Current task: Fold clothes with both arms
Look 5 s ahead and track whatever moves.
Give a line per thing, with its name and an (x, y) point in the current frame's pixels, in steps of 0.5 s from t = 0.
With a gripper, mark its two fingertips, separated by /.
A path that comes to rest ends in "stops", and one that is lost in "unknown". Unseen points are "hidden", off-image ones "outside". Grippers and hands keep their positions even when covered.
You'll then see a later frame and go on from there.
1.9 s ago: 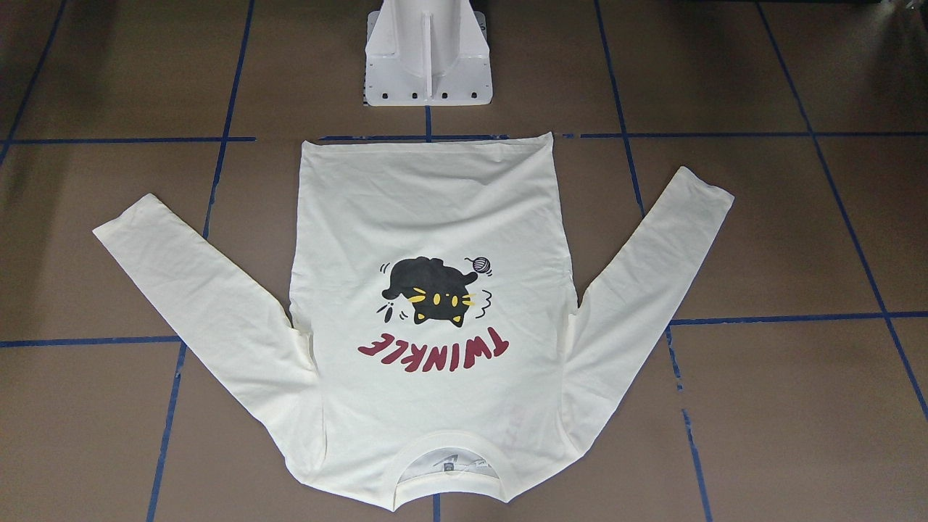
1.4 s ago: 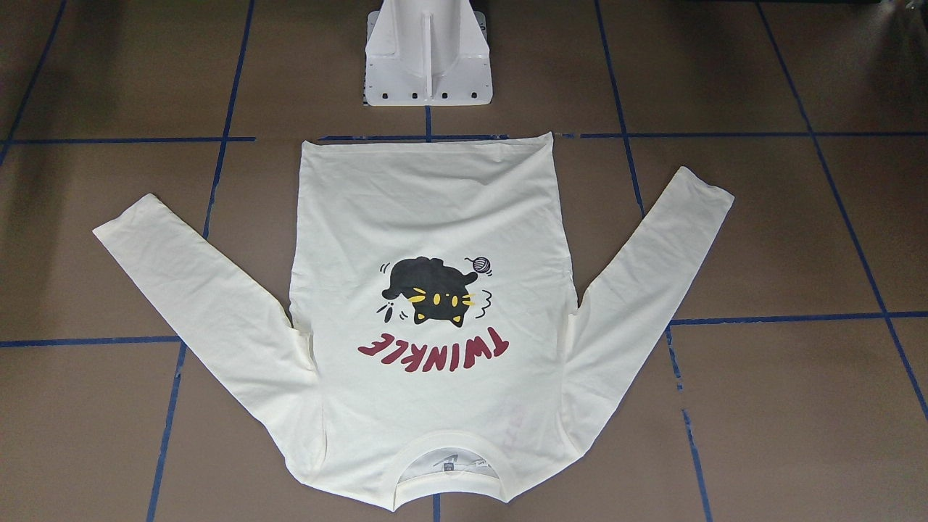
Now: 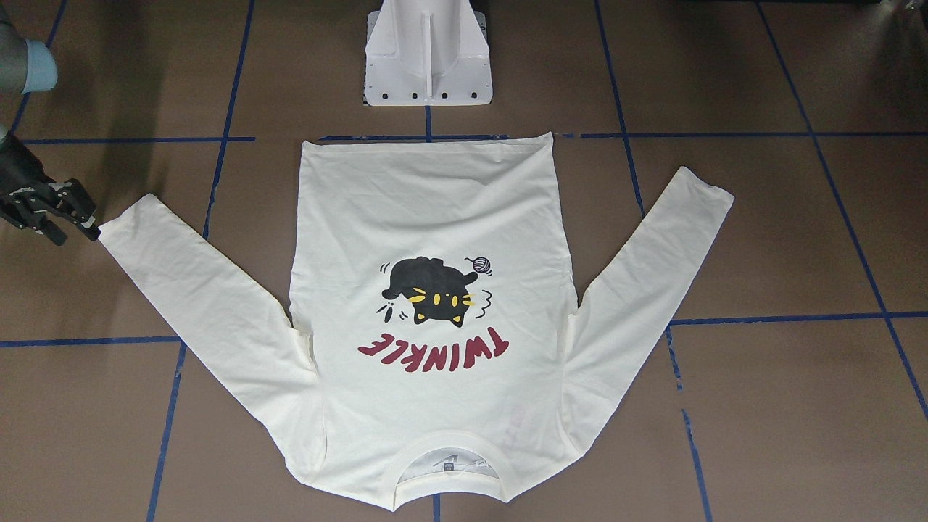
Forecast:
white long-sleeved cat shirt: (426, 316) (426, 316) (426, 316) (426, 316) (426, 316) (433, 318) (446, 320) (455, 320) (459, 319) stops
robot's right gripper: (96, 238)/(63, 243) (113, 230)/(85, 233) (116, 230)/(89, 233) (107, 233)/(99, 234) (98, 231)/(97, 231) (142, 262)/(142, 262) (249, 300)/(249, 300) (407, 321)/(407, 321) (527, 313)/(527, 313) (558, 307)/(556, 307) (579, 319)/(523, 314)

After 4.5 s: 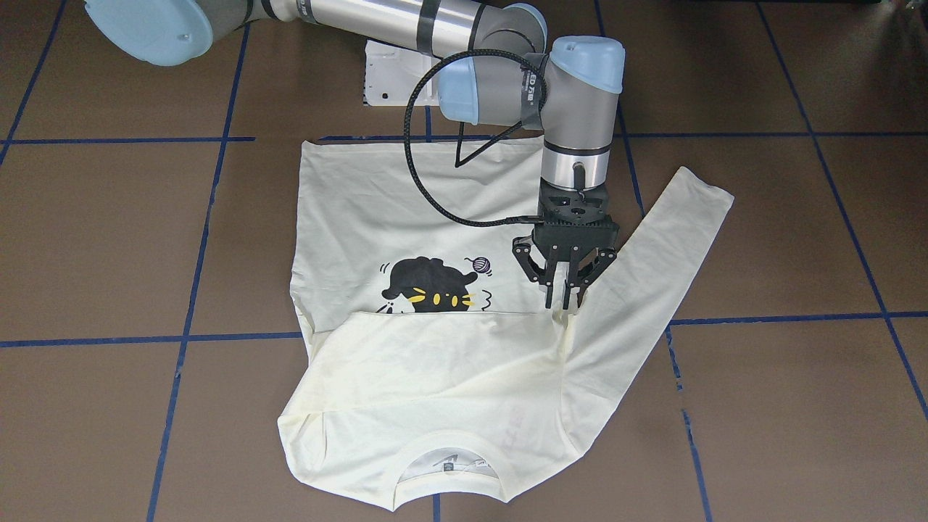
robot's left gripper: outside outside outside/(880, 220) (802, 259)/(750, 229) (752, 236)/(706, 210) (733, 214)/(688, 191) (715, 200)/(675, 177) (706, 196)/(668, 175) (705, 194)/(680, 181) (694, 182)/(692, 181) (704, 204)/(703, 203)
robot's right gripper: (561, 307)/(554, 307) (578, 322)/(518, 315) (484, 342)/(412, 335) (253, 336)/(174, 346) (76, 281)/outside outside outside outside outside stops

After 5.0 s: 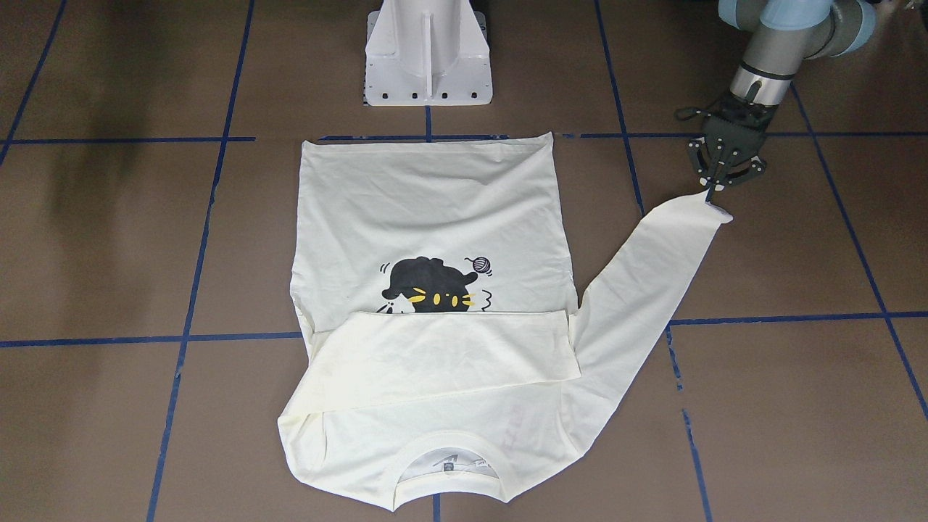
white long-sleeved cat shirt: (463, 319) (456, 319) (449, 320) (442, 320) (440, 320) stops
robot's left gripper: (705, 200)/(703, 200) (676, 250)/(674, 250) (604, 286)/(602, 286) (502, 347)/(500, 347) (412, 314)/(410, 314) (375, 298)/(374, 298) (335, 294)/(332, 294) (353, 296)/(303, 283) (458, 326)/(398, 302) (625, 357)/(561, 324) (749, 372)/(680, 331)
robot's right gripper: outside outside outside outside outside outside outside outside (39, 255)/outside (230, 273)/(162, 286) (353, 302)/(292, 301)

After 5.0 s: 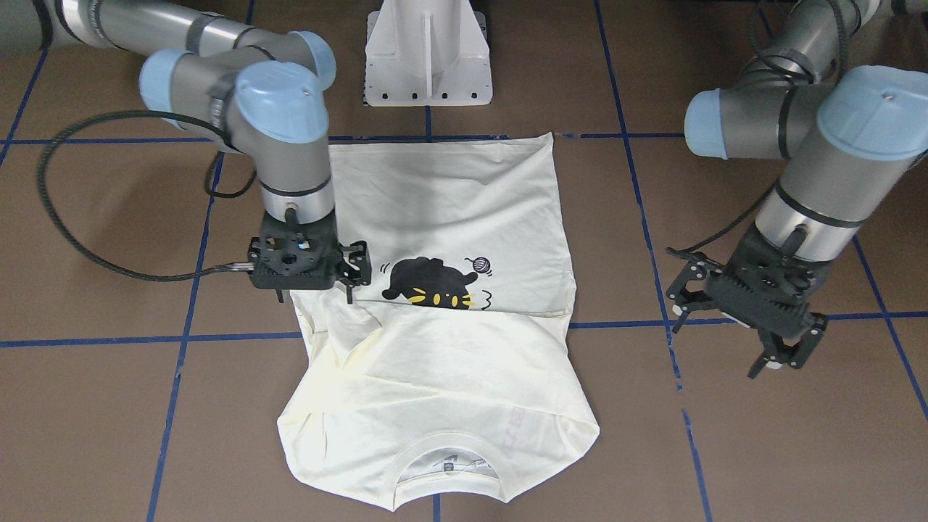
robot's left gripper: (743, 372)/(675, 331) (770, 370)/(702, 328) (771, 369)/(704, 328) (772, 369)/(704, 328) (773, 367)/(706, 327) (773, 367)/(706, 327) (773, 367)/(706, 327) (771, 366)/(704, 326) (769, 365)/(701, 326) (768, 364)/(699, 326) (763, 355)/(695, 319)
robot's right gripper: (346, 299)/(284, 298) (398, 324)/(349, 319) (396, 328)/(354, 324) (388, 332)/(351, 330) (387, 331)/(352, 330) (383, 331)/(351, 329) (378, 331)/(349, 331) (358, 339)/(358, 339) (326, 348)/(325, 348) (302, 351)/(301, 351) (330, 351)/(293, 355)

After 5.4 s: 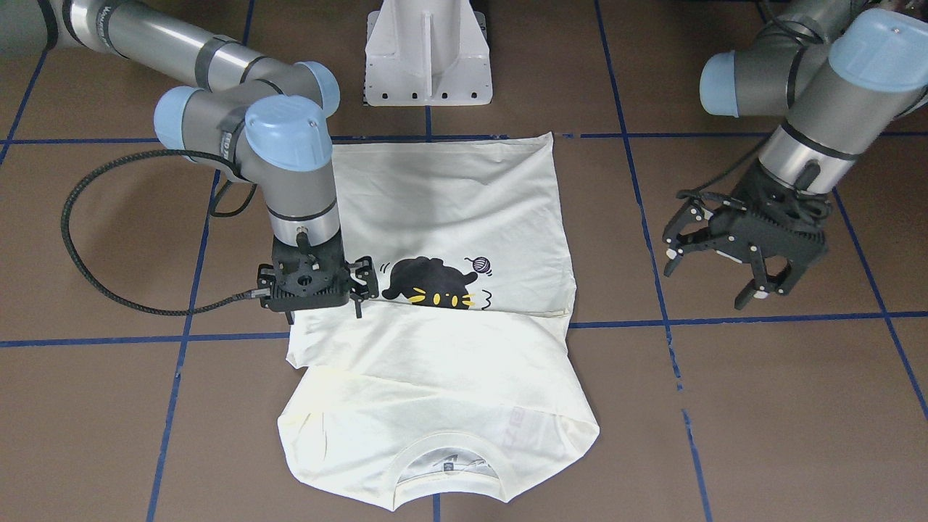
robot's left gripper: (735, 307)/(670, 275) (657, 225)/(601, 200) (601, 178)/(561, 166) (570, 155)/(541, 152) (568, 153)/(541, 151) (559, 147)/(538, 145) (547, 144)/(547, 144) stops
robot's right gripper: (357, 314)/(296, 320) (354, 200)/(300, 202) (345, 135)/(302, 136) (323, 130)/(282, 132) (321, 131)/(280, 133) (320, 132)/(278, 134) (316, 137)/(275, 137) (311, 145)/(277, 143) (312, 145)/(284, 143) (316, 148)/(294, 147) (313, 152)/(304, 152)

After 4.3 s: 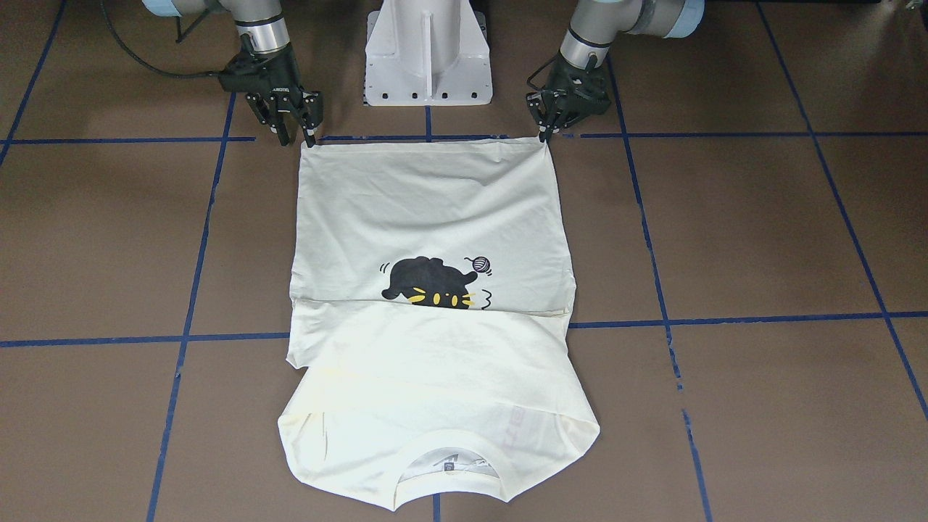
white long-sleeved cat shirt: (435, 320) (435, 320) (435, 318) (434, 281) (438, 264) (443, 248) (449, 252) (453, 268) stops
robot's left gripper: (543, 141)/(542, 141) (542, 140)/(542, 140) (541, 139)/(541, 139) (533, 79)/(533, 79) outside (556, 52)/(555, 52) (581, 156)/(581, 156) (582, 238)/(582, 238) (588, 273)/(587, 273) (590, 275)/(590, 275) (599, 278)/(599, 278)
robot's right gripper: (313, 147)/(288, 145) (316, 151)/(303, 150) (308, 152)/(307, 152) (285, 112)/(283, 112) (259, 36)/(258, 36) (291, 87)/(290, 87) (297, 179)/(296, 179) (320, 270)/(319, 270) (309, 309)/(308, 309) (309, 315)/(308, 314) (306, 318)/(305, 318)

